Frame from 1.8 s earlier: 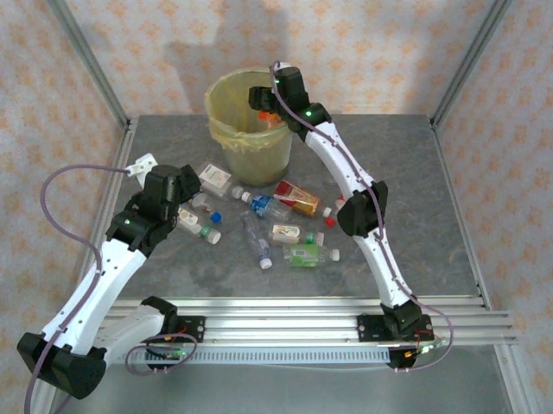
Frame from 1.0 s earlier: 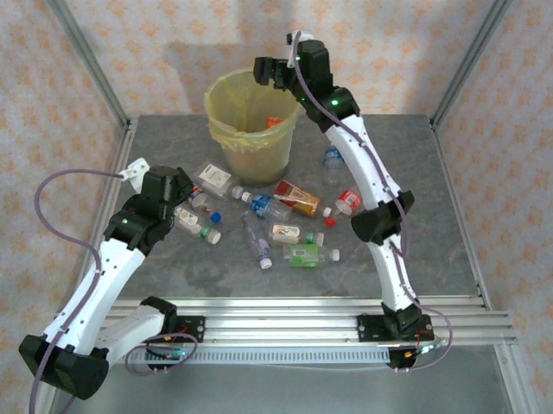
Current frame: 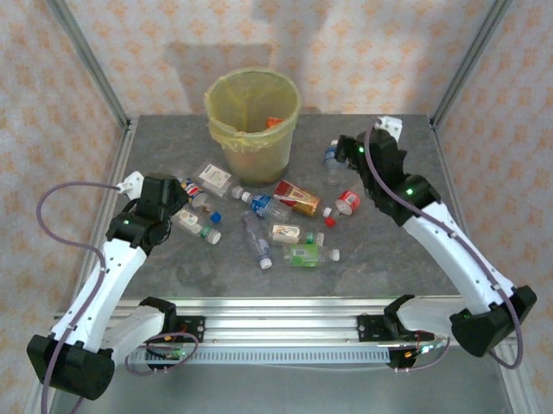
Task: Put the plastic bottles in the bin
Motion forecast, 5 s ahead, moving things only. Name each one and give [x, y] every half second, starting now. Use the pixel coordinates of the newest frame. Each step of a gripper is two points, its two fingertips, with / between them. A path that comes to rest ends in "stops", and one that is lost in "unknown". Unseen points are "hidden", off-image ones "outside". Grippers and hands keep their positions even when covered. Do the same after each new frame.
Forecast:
clear bottle with green neck band: [194, 223] [194, 223] [194, 223] [194, 223] [194, 224] [192, 226] [190, 225] [189, 221] [182, 216] [169, 186] [167, 145]
robot's left gripper: [143, 212]/[171, 190] [157, 225]/[184, 205] [166, 228]/[193, 209] [168, 230]/[193, 210] [172, 228]/[193, 210] [174, 231]/[192, 216] [174, 227]/[190, 213] [178, 220]/[188, 211] [171, 220]/[183, 211] [147, 179]/[161, 168] [144, 137]/[158, 125]
robot's right gripper: [349, 139]/[386, 148] [360, 175]/[393, 187] [363, 178]/[395, 192] [364, 181]/[396, 195] stops

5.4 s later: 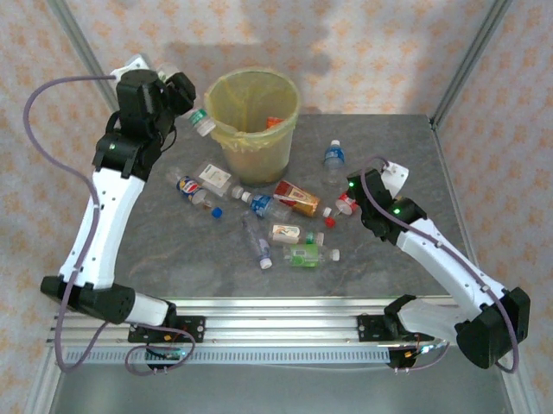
clear bottle with green neck band: [185, 100] [214, 74] [235, 90] [245, 104] [247, 116] [248, 129] [248, 135] stops
clear bottle with red cap and label: [352, 198] [352, 198] [352, 198] [352, 198] [352, 198] [352, 198] [352, 198] [352, 198] [352, 198] [355, 199] [362, 202]
robot's left gripper: [166, 91]/[181, 80] [199, 64]/[214, 56] [227, 72]/[243, 68] [234, 86]/[250, 84] [236, 100]/[256, 98] [228, 85]/[260, 83] [202, 60]/[239, 56] [166, 115]/[203, 105] [151, 167]/[184, 151] [152, 174]/[185, 158] [151, 175]/[184, 159]
robot's right gripper: [364, 183]/[395, 199] [364, 185]/[395, 200] [364, 185]/[395, 200] [363, 185]/[395, 201] [363, 186]/[395, 201] [363, 186]/[394, 202] [358, 192]/[389, 207] [346, 200]/[376, 214] [336, 211]/[366, 222] [344, 189]/[371, 202] [346, 193]/[369, 204]

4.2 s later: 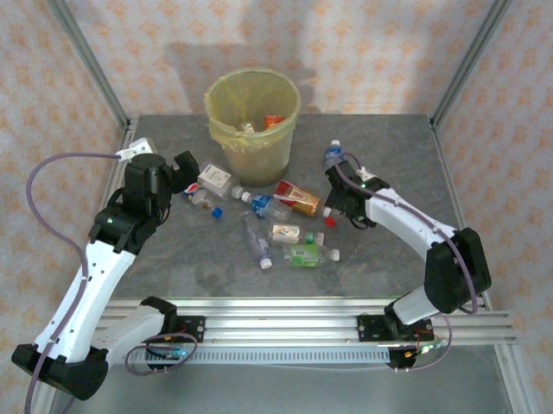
clear bottle with red cap and label: [352, 198] [358, 200] [364, 203] [368, 205] [371, 193] [364, 147] [336, 92] [307, 52] [288, 70] [270, 89] [251, 108]
robot's left gripper: [152, 173]/[185, 157] [152, 175]/[185, 159] [151, 175]/[184, 159] [152, 175]/[185, 159] [153, 175]/[186, 159] [153, 175]/[186, 159] [155, 175]/[188, 160] [156, 176]/[189, 160] [157, 176]/[190, 160] [161, 177]/[193, 162] [161, 184]/[192, 167]
robot's right gripper: [339, 202]/[368, 214] [343, 189]/[370, 201] [350, 198]/[372, 208] [359, 204]/[375, 212] [365, 196]/[380, 203] [357, 152]/[374, 159] [319, 85]/[338, 91] [289, 51]/[306, 57] [256, 56]/[273, 59] [246, 78]/[262, 79] [237, 94]/[259, 92]

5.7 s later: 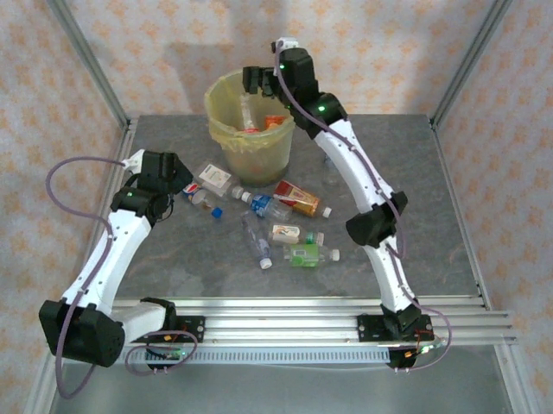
Pepsi bottle with blue cap: [192, 190] [192, 190] [192, 190] [192, 190] [190, 192] [187, 194] [184, 196] [168, 168] [165, 120] [185, 82] [215, 62]
robot's left gripper: [149, 193]/[177, 172] [156, 195]/[182, 175] [167, 195]/[191, 176] [175, 194]/[196, 178] [178, 196]/[196, 182] [174, 201]/[190, 188] [175, 203]/[187, 193] [162, 171]/[173, 162] [149, 119]/[162, 110] [176, 70]/[190, 64] [206, 49]/[220, 47]
robot's right gripper: [249, 72]/[283, 70] [299, 113]/[335, 114] [343, 150]/[379, 158] [348, 162]/[382, 172] [347, 163]/[381, 173] [343, 166]/[376, 176] [341, 166]/[374, 176] [341, 166]/[374, 176] [339, 169]/[370, 180] [337, 170]/[368, 182] [336, 171]/[367, 182]

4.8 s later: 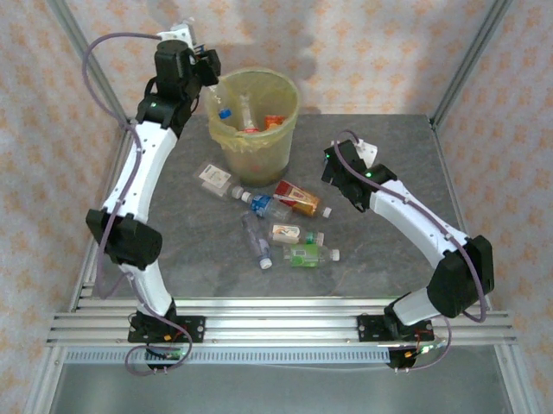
clear bottle with red cap and label: [249, 123] [249, 123] [250, 123] [254, 123] [256, 123] [257, 123] [259, 123] [263, 123] [271, 123] stops
Pepsi bottle with blue cap: [206, 65] [227, 61] [238, 80] [237, 110] [239, 119] [241, 121] [243, 123] [245, 120] [249, 122] stops
robot's left gripper: [195, 58]/[209, 54] [220, 51]/[234, 51] [228, 68]/[244, 71] [227, 76]/[255, 83] [218, 63]/[251, 71] [220, 71]/[246, 75] [230, 94]/[253, 97] [222, 77]/[250, 77] [168, 86]/[206, 77] [150, 157]/[183, 139] [142, 181]/[171, 158]
robot's right gripper: [336, 171]/[367, 182] [334, 174]/[365, 184] [334, 173]/[365, 184] [335, 172]/[366, 182] [342, 166]/[373, 178] [352, 162]/[383, 176] [348, 166]/[377, 178] [332, 162]/[359, 170] [324, 157]/[351, 163] [321, 159]/[346, 164] [323, 165]/[342, 169]

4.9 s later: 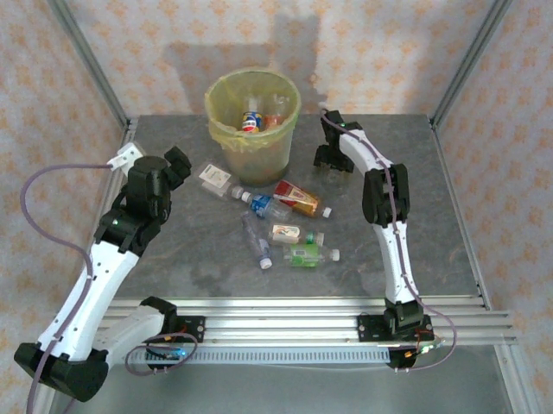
water bottle with blue label: [334, 162] [336, 159] [339, 122] [326, 82] [295, 72] [271, 87] [266, 95] [261, 108] [257, 129] stops
robot's left gripper: [143, 175]/[173, 153] [139, 191]/[166, 167] [144, 194]/[172, 170] [152, 195]/[180, 173] [157, 195]/[185, 174] [157, 195]/[185, 174] [157, 195]/[185, 174] [157, 195]/[186, 174] [158, 193]/[186, 172] [159, 195]/[187, 174] [167, 201]/[192, 181]
robot's right gripper: [322, 165]/[343, 169] [326, 165]/[342, 169] [335, 124]/[353, 130] [314, 76]/[333, 83] [275, 69]/[292, 74] [255, 86]/[271, 91] [254, 91]/[271, 95] [251, 89]/[275, 95] [255, 86]/[281, 92] [279, 80]/[313, 88] [322, 132]/[357, 139]

